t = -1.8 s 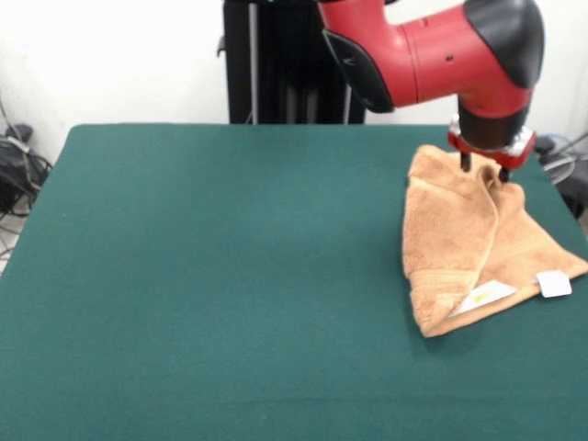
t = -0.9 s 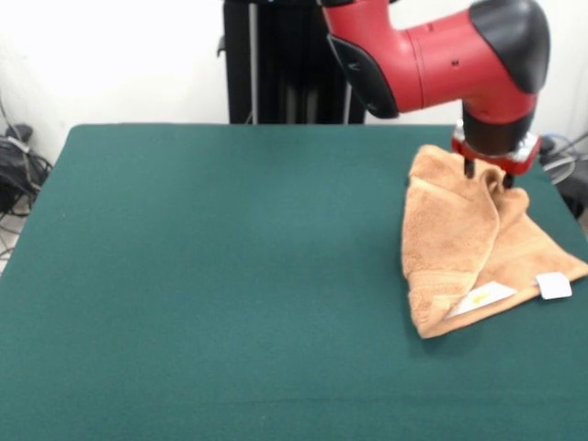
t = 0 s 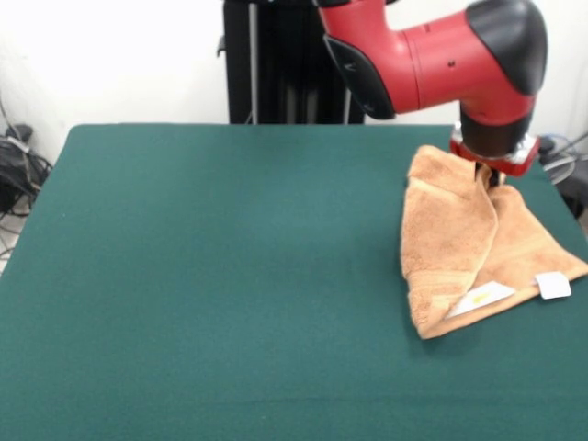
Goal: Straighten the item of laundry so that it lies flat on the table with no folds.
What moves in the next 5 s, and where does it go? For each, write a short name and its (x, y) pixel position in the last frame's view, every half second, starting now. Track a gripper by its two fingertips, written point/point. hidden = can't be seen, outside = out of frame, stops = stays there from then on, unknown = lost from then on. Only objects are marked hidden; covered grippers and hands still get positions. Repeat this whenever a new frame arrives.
gripper: (489, 187)/(488, 187) (489, 187)/(488, 187) (479, 191)/(479, 191) (492, 196)/(464, 186) (492, 196)/(464, 186) (492, 196)/(464, 186) (492, 196)/(465, 186) (493, 196)/(465, 186) (495, 199)/(466, 189) (498, 208)/(468, 197) (484, 207)/(484, 207)

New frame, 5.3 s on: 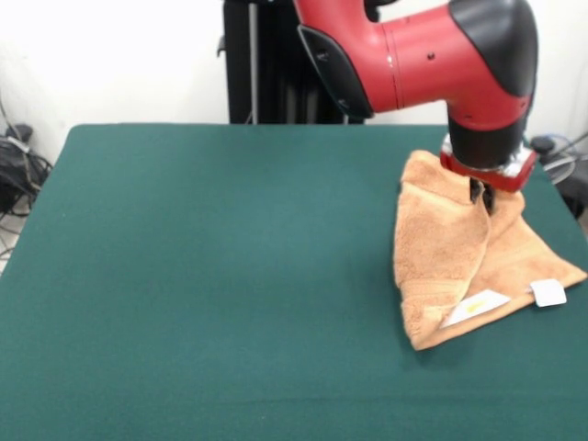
orange towel: (468, 253) (468, 253) (467, 253) (461, 257) (457, 257) (457, 253) (465, 247) (473, 235) (473, 233) (472, 237) (470, 239)
gripper: (484, 207)/(484, 207) (484, 207)/(484, 207) (466, 212)/(466, 212) (423, 217)/(423, 217) (410, 218)/(410, 218) (420, 215)/(420, 215) (435, 194)/(435, 194) (449, 160)/(449, 160) (449, 152)/(449, 152) (445, 166)/(445, 166) (444, 179)/(444, 179)

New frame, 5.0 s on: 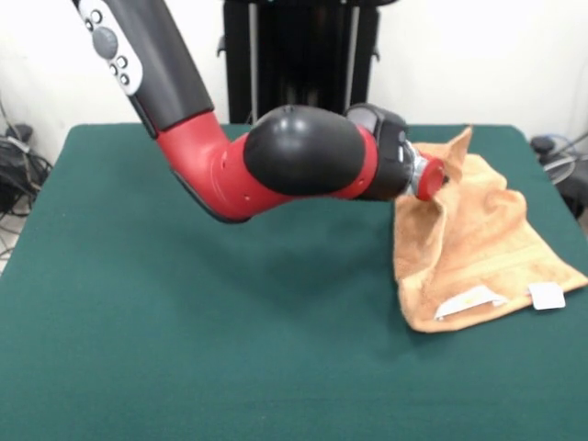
orange towel: (469, 240) (466, 245) (461, 248) (455, 251) (452, 252) (447, 253) (445, 253) (444, 253) (441, 244) (442, 234) (440, 234)
gripper: (444, 179)/(444, 179) (443, 196)/(443, 196) (440, 200)/(440, 200) (433, 196)/(433, 196) (427, 198)/(427, 198) (417, 198)/(417, 198) (407, 196)/(407, 196) (405, 196)/(405, 196) (390, 181)/(390, 181) (361, 149)/(361, 149) (352, 143)/(352, 143)

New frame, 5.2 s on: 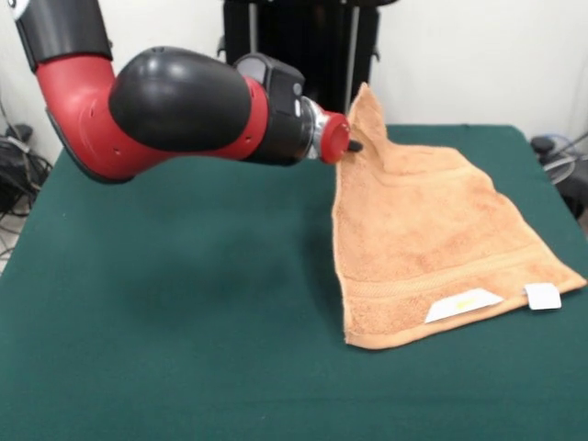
orange towel: (439, 234) (437, 238) (437, 239) (436, 238) (432, 238) (427, 239) (424, 239) (422, 239) (408, 241) (388, 247) (381, 250)
gripper: (356, 148)/(356, 148) (363, 168)/(363, 168) (358, 168)/(358, 168) (357, 167)/(357, 167) (345, 171)/(345, 171) (327, 182)/(327, 182) (317, 190)/(317, 190) (311, 190)/(311, 190) (296, 192)/(296, 192) (270, 206)/(270, 206) (261, 212)/(261, 212)

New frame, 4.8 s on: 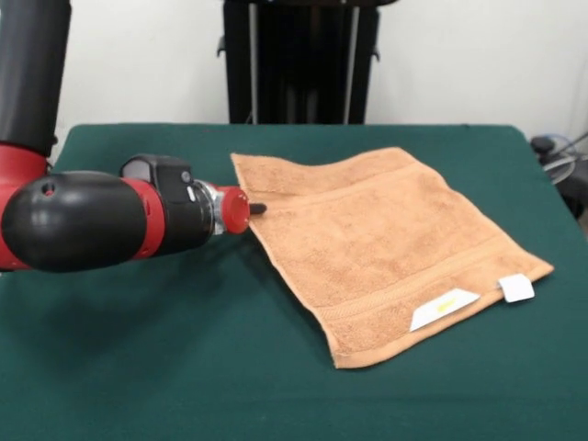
gripper: (261, 211)/(261, 211) (266, 212)/(261, 212) (271, 217)/(248, 221) (254, 224)/(230, 228) (224, 228)/(197, 233) (159, 233)/(130, 239) (86, 237)/(54, 247) (83, 251)/(52, 261) (134, 259)/(111, 277) (141, 259)/(119, 278) (146, 255)/(124, 274)

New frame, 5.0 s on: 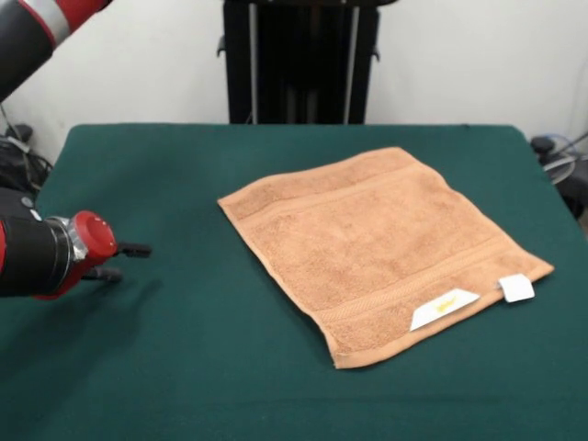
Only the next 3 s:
gripper: (147, 257)/(125, 275) (142, 249)/(119, 266) (173, 235)/(153, 258) (191, 239)/(168, 262) (196, 313)/(162, 335) (270, 361)/(229, 376) (416, 358)/(377, 364)

